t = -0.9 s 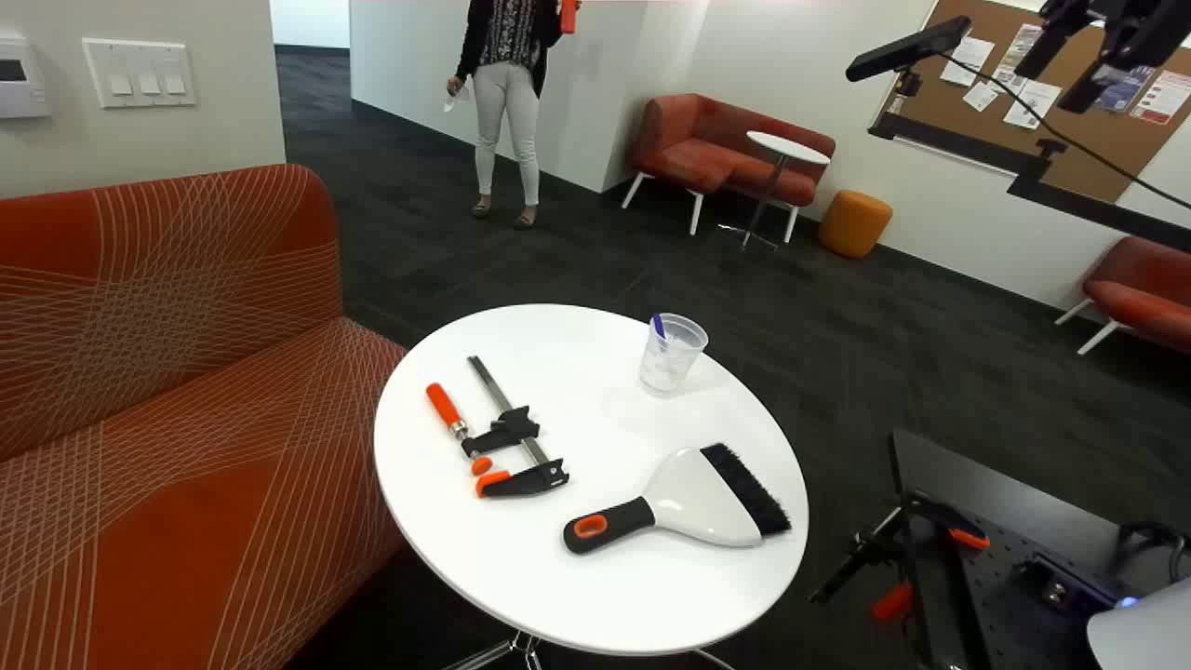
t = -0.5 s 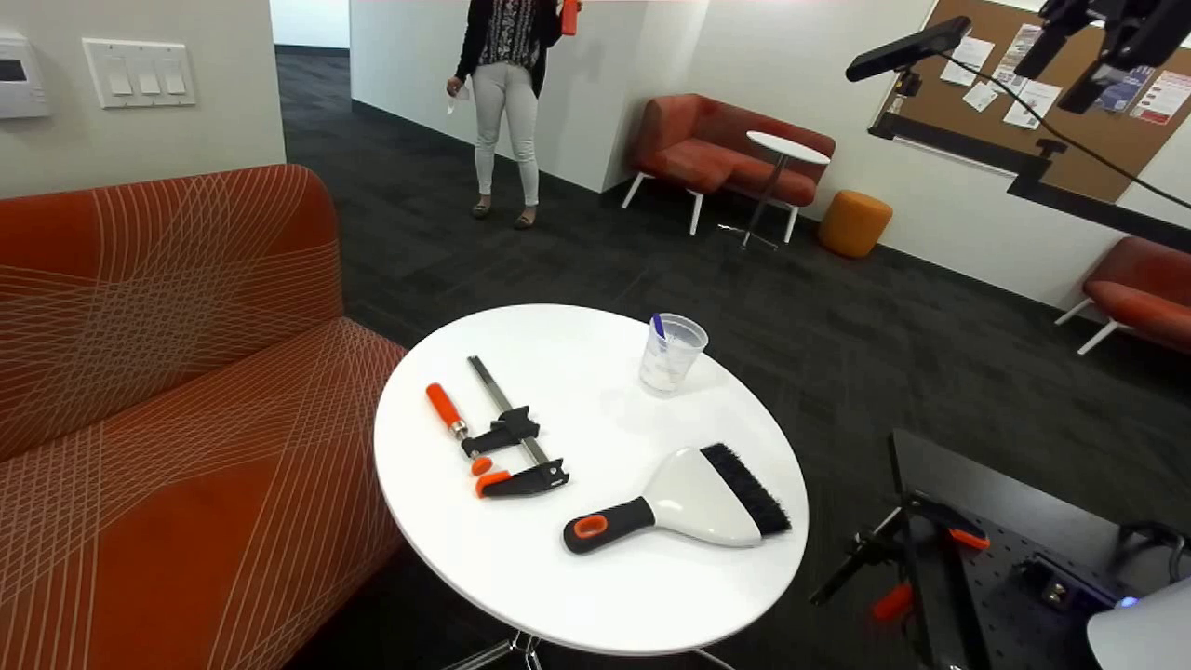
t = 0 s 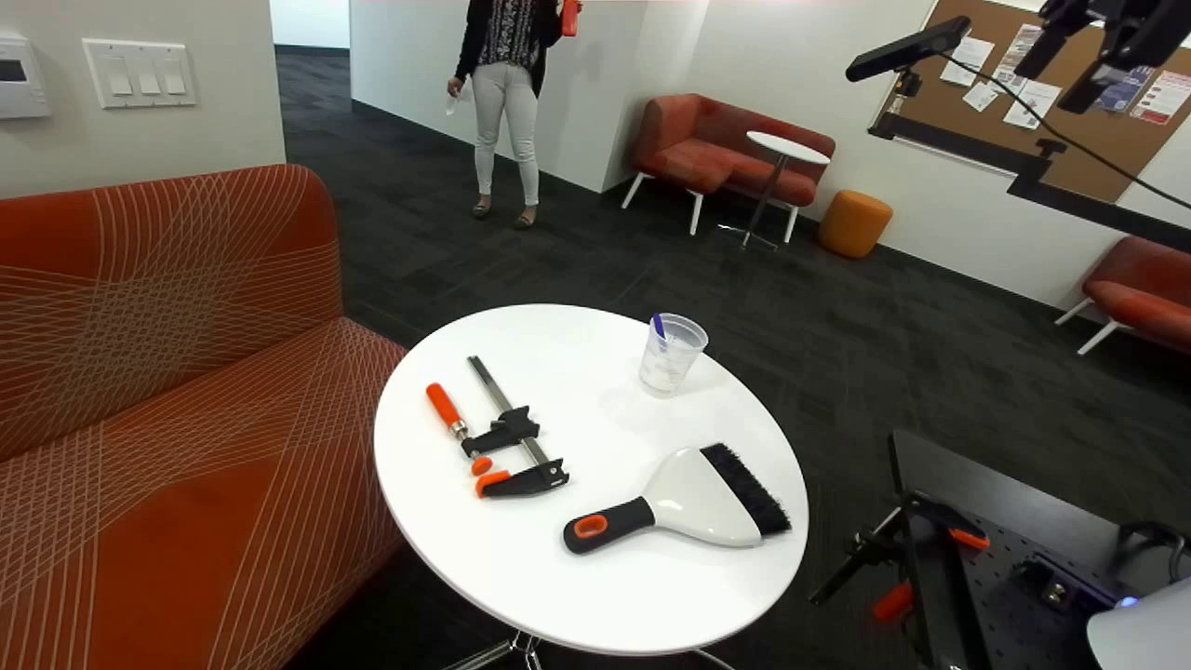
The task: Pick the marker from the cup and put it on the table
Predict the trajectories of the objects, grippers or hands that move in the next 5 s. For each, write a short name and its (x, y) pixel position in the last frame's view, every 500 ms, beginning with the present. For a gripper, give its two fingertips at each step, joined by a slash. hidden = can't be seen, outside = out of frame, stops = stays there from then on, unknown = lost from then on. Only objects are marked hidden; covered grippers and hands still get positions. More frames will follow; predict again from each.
gripper: (1021, 74)/(1064, 106) (982, 79)/(1018, 111) (866, 144)/(883, 170) (776, 207)/(773, 233) (732, 265)/(722, 292) (719, 276)/(708, 303) (717, 290)/(705, 316) (698, 316)/(687, 334) (683, 326)/(676, 338) (668, 331)/(661, 342) (656, 336)/(653, 341)

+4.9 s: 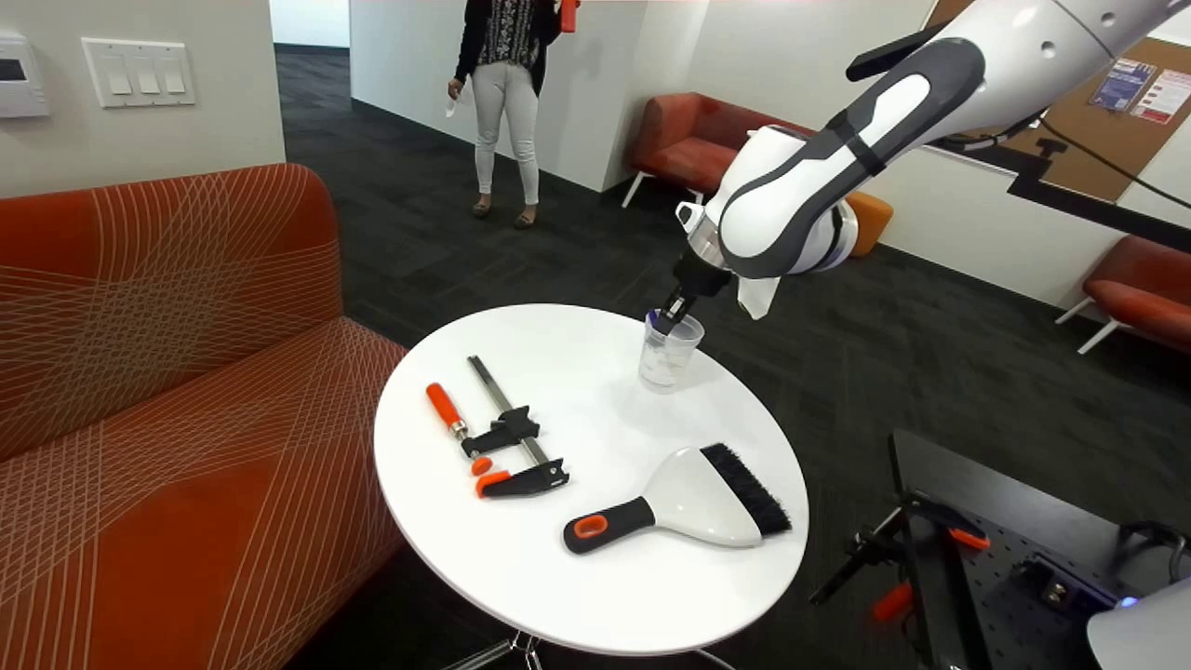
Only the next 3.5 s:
white marker with blue cap: (663, 346) (671, 332) (679, 309) (676, 273) (659, 287) (623, 334) (601, 372) (590, 403)
gripper: (658, 338)/(654, 343) (659, 331)/(655, 335) (678, 300)/(674, 305) (672, 255)/(668, 259) (654, 276)/(652, 281) (612, 331)/(610, 338) (595, 370)/(593, 378) (590, 355)/(585, 385)

